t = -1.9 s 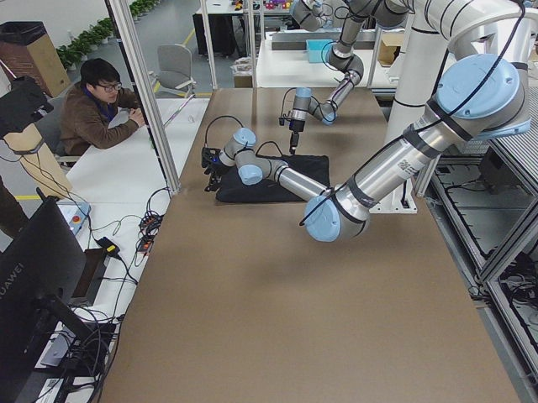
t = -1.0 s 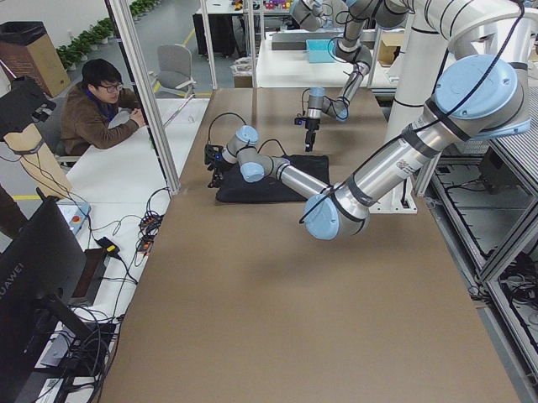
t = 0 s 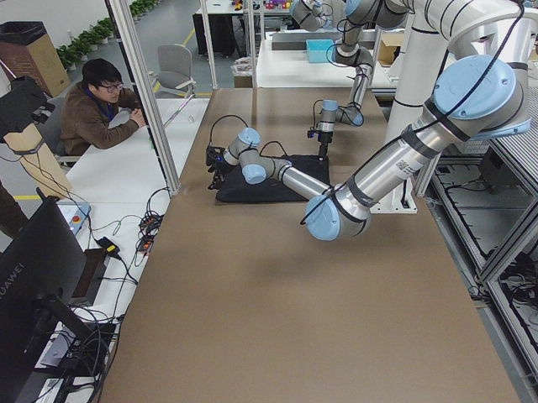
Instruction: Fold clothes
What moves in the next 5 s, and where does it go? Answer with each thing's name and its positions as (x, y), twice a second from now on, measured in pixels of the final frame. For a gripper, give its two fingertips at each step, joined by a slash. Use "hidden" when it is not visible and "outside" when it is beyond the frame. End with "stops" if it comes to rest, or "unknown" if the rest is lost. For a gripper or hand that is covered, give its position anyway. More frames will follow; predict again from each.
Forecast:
left gripper: (208, 189)/(215, 190) (208, 189)/(215, 190) (208, 189)/(215, 189) (214, 184)/(221, 184) (253, 193)/(259, 192) (294, 205)/(299, 203) (319, 210)/(323, 208) (330, 211)/(333, 209) (337, 213)/(339, 210) (339, 209)/(341, 206) (340, 202)/(342, 200)

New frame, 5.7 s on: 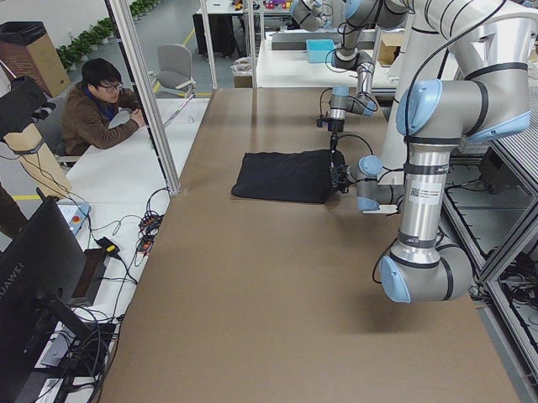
black garment: (287, 176) (283, 176) (280, 176) (276, 175) (273, 174) (270, 174) stops
left gripper: (342, 192)/(345, 191) (325, 186)/(328, 186) (308, 180)/(310, 180) (293, 175)/(295, 175) (288, 176)/(291, 176) (284, 177)/(286, 177) (277, 178)/(280, 177) (265, 178)/(268, 178) (253, 179)/(256, 178) (244, 188)/(248, 188) (235, 198)/(240, 199)
right gripper: (331, 152)/(334, 152) (320, 151)/(323, 151) (309, 149)/(312, 150) (298, 148)/(301, 149) (288, 148)/(290, 149) (277, 148)/(279, 149) (268, 148)/(270, 149) (264, 147)/(267, 148) (261, 145)/(263, 146) (266, 155)/(269, 156) (271, 166)/(275, 166)

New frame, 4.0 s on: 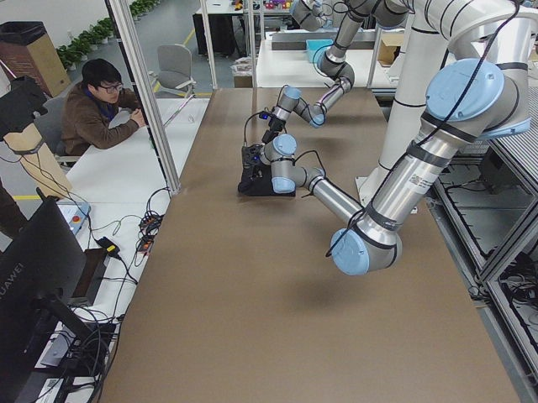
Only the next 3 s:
left gripper: (252, 179)/(255, 178) (243, 189)/(247, 189) (234, 199)/(240, 200) (229, 202)/(236, 204) (227, 202)/(233, 203) (212, 208)/(219, 210) (178, 233)/(184, 235)
right gripper: (261, 145)/(263, 146) (266, 156)/(270, 157) (272, 166)/(276, 167) (264, 167)/(268, 167) (248, 161)/(252, 161) (234, 144)/(238, 143) (229, 114)/(234, 112)

